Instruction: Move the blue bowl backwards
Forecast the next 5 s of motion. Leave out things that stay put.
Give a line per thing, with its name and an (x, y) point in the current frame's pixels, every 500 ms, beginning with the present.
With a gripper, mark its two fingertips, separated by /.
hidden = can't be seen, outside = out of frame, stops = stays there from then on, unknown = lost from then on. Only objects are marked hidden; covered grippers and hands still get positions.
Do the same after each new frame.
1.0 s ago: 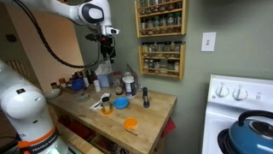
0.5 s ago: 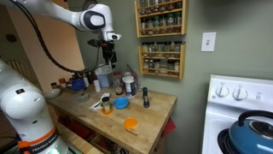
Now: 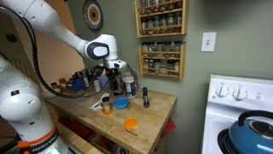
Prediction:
blue bowl: (121, 103) (121, 103) (121, 103) (121, 103) (121, 103) (121, 103) (122, 103) (123, 103) (126, 101) (131, 98) (136, 97)
gripper: (116, 95)/(113, 90) (117, 94)/(114, 89) (117, 105)/(116, 97) (120, 108)/(120, 102) (122, 108)/(121, 103) (123, 107)/(123, 106) (124, 107)/(124, 107) (124, 107)/(124, 106) (126, 104)/(126, 104) (129, 100)/(130, 100) (135, 101)/(135, 100)

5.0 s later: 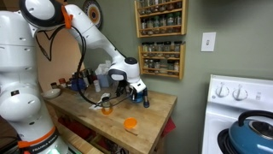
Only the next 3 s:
blue bowl: (136, 97) (138, 97) (140, 94) (143, 93) stops
gripper: (135, 101)/(135, 100) (136, 101)/(136, 100) (137, 98)/(137, 97) (142, 97)/(142, 97) (142, 99)/(143, 96) (139, 98)/(141, 90) (131, 97)/(132, 89)

